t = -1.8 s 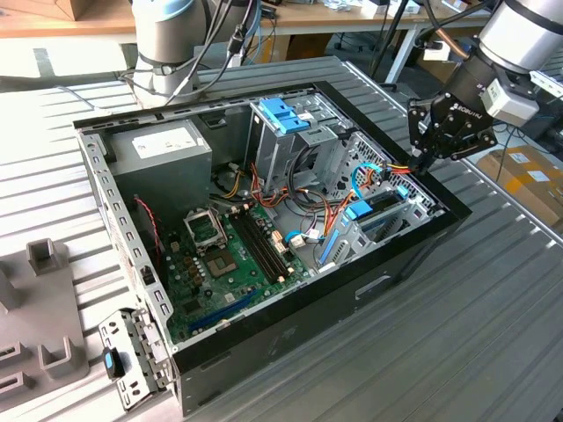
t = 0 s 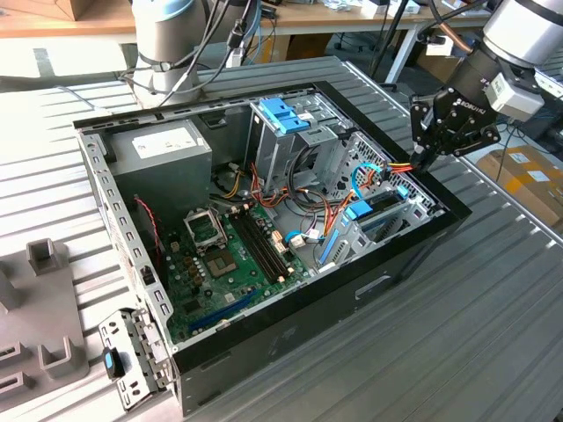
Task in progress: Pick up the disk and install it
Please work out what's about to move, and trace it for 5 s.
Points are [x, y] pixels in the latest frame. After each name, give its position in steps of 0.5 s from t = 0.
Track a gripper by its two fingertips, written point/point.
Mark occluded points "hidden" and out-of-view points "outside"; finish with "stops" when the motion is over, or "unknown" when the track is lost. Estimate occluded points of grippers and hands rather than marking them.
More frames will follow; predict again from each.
gripper: [417, 160]/[424, 163] [418, 158]/[425, 161] [418, 158]/[425, 161] [418, 158]/[425, 161] [418, 159]/[425, 161] [418, 159]/[425, 161] [417, 160]/[424, 162] [415, 161]/[421, 163] [409, 163]/[415, 166] [405, 165]/[412, 167] [403, 165]/[410, 168]

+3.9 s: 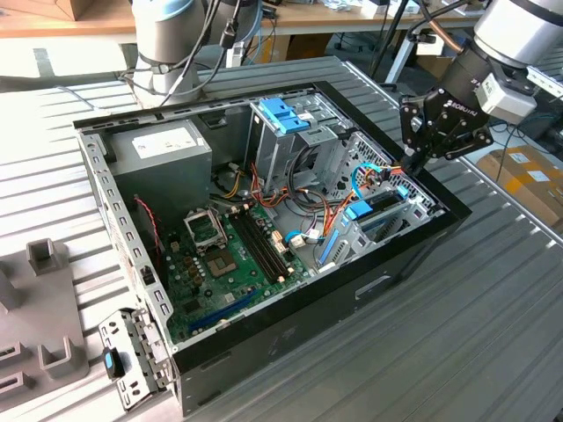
multicolored SATA power cable: [376, 177] [375, 177] [374, 177] [373, 178] [372, 178] [371, 178] [369, 179] [367, 180] stops
gripper: [410, 163]/[416, 165] [406, 164]/[412, 167] [404, 165]/[410, 168] [402, 166]/[409, 168] [401, 166]/[408, 168] [399, 167]/[406, 169] [396, 168]/[402, 171] [392, 170]/[399, 172] stops

